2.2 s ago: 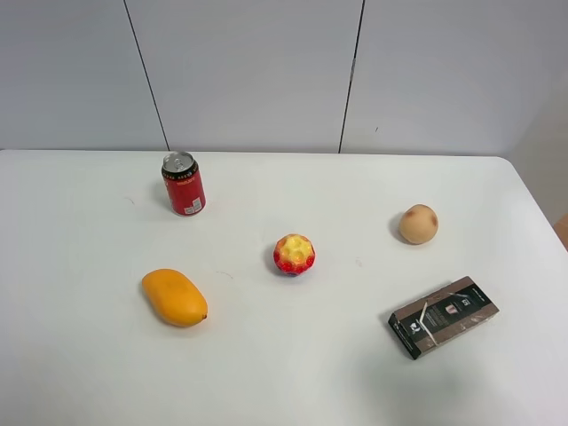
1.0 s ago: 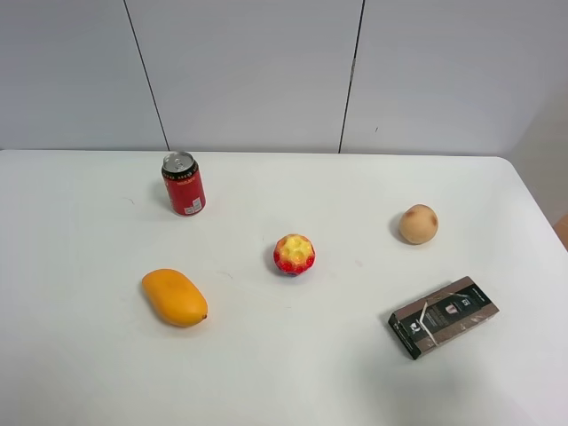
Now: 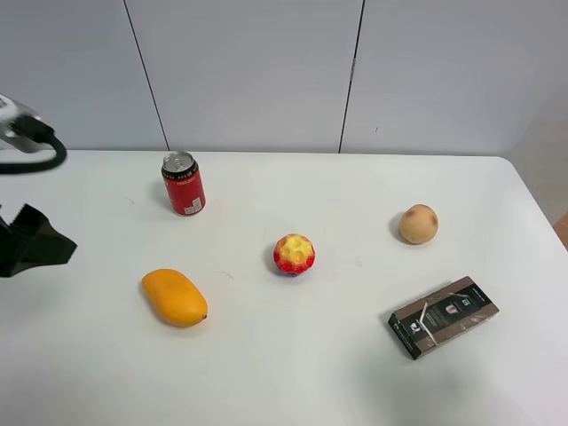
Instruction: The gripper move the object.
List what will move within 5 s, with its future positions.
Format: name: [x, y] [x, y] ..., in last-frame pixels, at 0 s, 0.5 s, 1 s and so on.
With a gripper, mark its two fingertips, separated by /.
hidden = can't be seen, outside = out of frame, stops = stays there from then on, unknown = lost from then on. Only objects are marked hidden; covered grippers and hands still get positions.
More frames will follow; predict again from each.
orange mango: [175, 297] [175, 297] [175, 297] [175, 297] [175, 297] [175, 297] [176, 301] [178, 309] [197, 279] [262, 192] [323, 206]
black robot gripper: [76, 246]/[64, 258] [154, 250]/[111, 263] [180, 245]/[104, 267] [190, 257]/[128, 302] [201, 275]/[140, 317] [201, 281]/[140, 320] [201, 278]/[150, 312] [192, 294]/[154, 308] [214, 273]/[178, 265] [274, 202]/[250, 182] [334, 218]/[312, 195]

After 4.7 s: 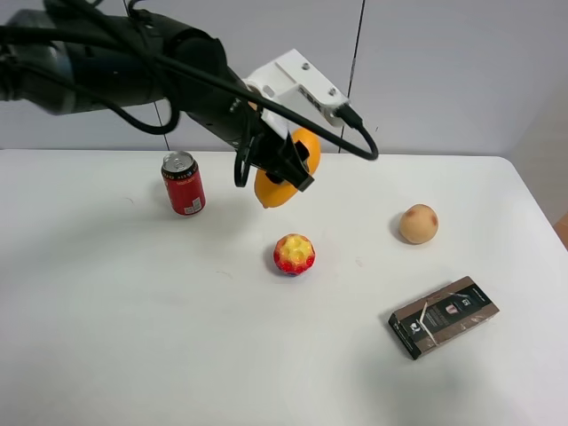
orange mango: [288, 168] [345, 227] [379, 247] [389, 257] [394, 265] stops
black robot gripper: [299, 180]/[275, 158] [356, 238]/[335, 214] [389, 257]/[369, 234] [400, 265]/[379, 243] [406, 275]/[379, 246] [412, 254]/[387, 231] [333, 163]/[314, 148] outside outside outside outside

